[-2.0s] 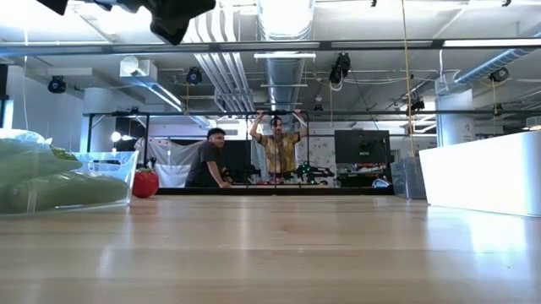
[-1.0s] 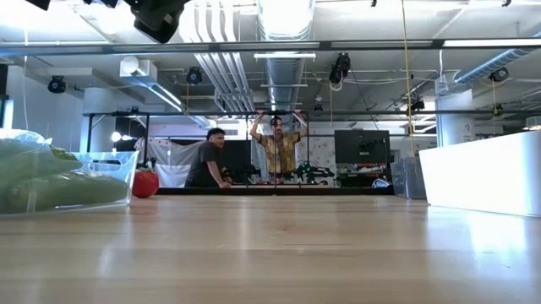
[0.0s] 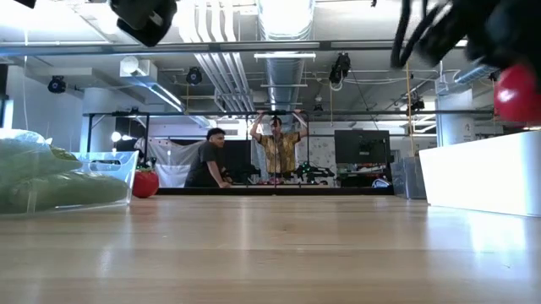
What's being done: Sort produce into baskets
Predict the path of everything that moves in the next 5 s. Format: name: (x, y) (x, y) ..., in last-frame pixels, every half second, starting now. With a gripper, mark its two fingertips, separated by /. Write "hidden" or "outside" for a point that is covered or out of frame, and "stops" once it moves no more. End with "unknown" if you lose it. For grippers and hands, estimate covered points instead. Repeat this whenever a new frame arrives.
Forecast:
red tomato: (144, 183) (144, 183) (144, 183) (144, 183) (144, 183) (144, 183) (144, 183) (144, 183) (144, 183) (146, 183) (193, 163)
robot's left gripper: outside outside outside outside outside (181, 100)/(179, 91) (130, 125)/(142, 129) (136, 159)/(157, 160) (132, 178)/(153, 180) (134, 186)/(152, 188) (218, 150)/(232, 137)
robot's right gripper: outside outside/(539, 166) (531, 186)/(520, 173) (489, 148)/(491, 145) (412, 73)/(427, 86) outside/(367, 34) (356, 42)/(358, 78) (330, 108)/(342, 111) (319, 104)/(338, 110) (307, 101)/(330, 109) (308, 103)/(329, 109)

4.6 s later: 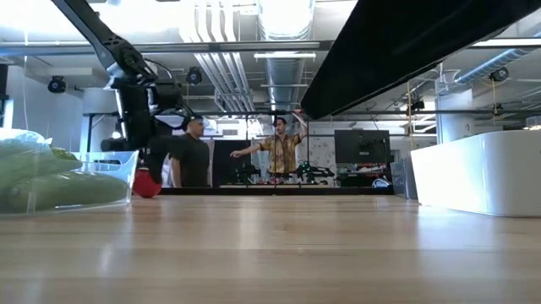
red tomato: (146, 182) (204, 158) (250, 148) (247, 184) (242, 185) (242, 180) (250, 181) (249, 185) (251, 184) (254, 184) (288, 157)
robot's left gripper: (139, 185)/(156, 186) (231, 144)/(244, 130) (244, 157)/(254, 146) (244, 185)/(253, 183) (244, 180)/(253, 174) (237, 182)/(241, 180) (249, 180)/(253, 178) (215, 158)/(203, 156) (194, 97)/(190, 79) (189, 100)/(176, 84) (189, 92)/(174, 78)
robot's right gripper: (307, 101)/(330, 108) (313, 101)/(332, 107) (315, 92)/(334, 103) (316, 95)/(335, 105) (324, 105)/(340, 114) (304, 116)/(329, 124) (299, 126)/(326, 128) (259, 131)/(285, 118) (221, 145)/(253, 139) (222, 197)/(254, 189) (242, 163)/(266, 163)

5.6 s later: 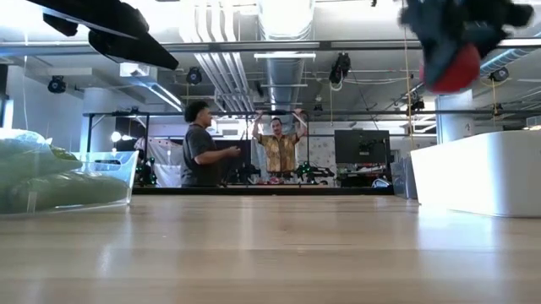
red tomato: (451, 67) (492, 144) hidden hidden hidden hidden hidden hidden hidden hidden hidden
white basket: (483, 174) (482, 174) (478, 174) (477, 174) (477, 174) (474, 174) (471, 175) (468, 175) (472, 174) (476, 174) (478, 174)
robot's left gripper: (174, 63)/(143, 34) (178, 57)/(146, 32) (179, 56)/(149, 32) (179, 56)/(149, 31) (179, 55)/(150, 28) (182, 49)/(152, 21) (182, 49)/(152, 21) (180, 43)/(147, 8) (170, 20)/outside outside outside
robot's right gripper: (435, 89)/(462, 85) (477, 167)/(513, 159) (461, 168)/(503, 159) (439, 124)/(479, 121) (498, 145)/(528, 143) (467, 162)/(484, 159) (457, 148)/(469, 146) outside outside (448, 57)/(451, 59) (405, 28)/(412, 32)

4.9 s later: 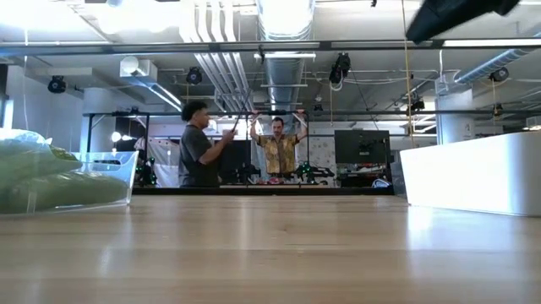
red tomato: hidden hidden hidden hidden hidden (205, 155) (218, 173) (238, 183) (251, 185) stops
robot's left gripper: outside outside outside outside outside (163, 132)/(136, 124) (232, 164)/(225, 163) (232, 172)/(230, 175) (215, 152)/(200, 151) (179, 98)/(168, 90) (172, 128)/(162, 139)
robot's right gripper: (416, 40)/(422, 43) (393, 24)/(405, 28) (392, 24)/(407, 30) (392, 25)/(407, 30) (391, 24)/(404, 27) (376, 42)/(384, 42) (381, 45)/(385, 50) (349, 50)/(350, 58) (265, 95)/(285, 95) (221, 120)/(249, 119) (205, 181)/(233, 171)

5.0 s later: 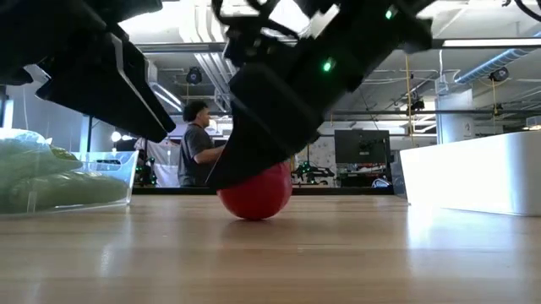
red tomato: (254, 186) (266, 166) (317, 68) (486, 81) (527, 145) hidden hidden hidden hidden hidden hidden
white basket: (478, 174) (478, 174) (478, 174) (478, 174) (477, 174) (474, 174) (482, 174) (490, 174) (495, 174) stops
robot's left gripper: (172, 128)/(162, 139) (171, 121)/(162, 133) (171, 93)/(163, 101) (198, 56)/(190, 48) (200, 53)/(188, 47) (201, 52)/(188, 46) (199, 53)/(184, 50) (199, 53)/(183, 50) (179, 6)/outside outside outside
robot's right gripper: (205, 181)/(233, 171) (216, 204)/(243, 189) (281, 78)/(299, 92) (458, 109)/(482, 105) (529, 160)/outside (517, 176)/outside (510, 106)/outside outside (526, 122)/(534, 120) outside/(373, 12) (363, 29)/(367, 39)

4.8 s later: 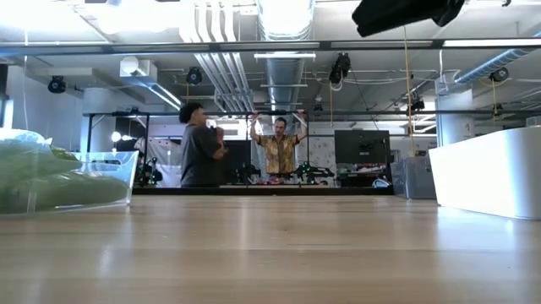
green brussels sprout: hidden hidden hidden (244, 138) (232, 188) (224, 190) (227, 191) (228, 191) (323, 129) hidden hidden
robot's left gripper: outside outside outside (250, 150)/(247, 150) (246, 196)/(246, 200) (229, 155)/(218, 153) (194, 75)/(177, 60) (185, 87)/(167, 80) (178, 91)/(158, 84) (187, 82)/(174, 79) (194, 66)/(183, 65)
robot's right gripper: (357, 16)/(362, 28) (365, 32)/(369, 41) (369, 37)/(372, 45) (377, 52)/(378, 67) (316, 119)/(327, 126) (242, 154)/(270, 154) (200, 192)/(238, 182) (203, 205)/(235, 195) (286, 132)/(298, 128) (400, 148)/(415, 144) (412, 179)/(433, 178)

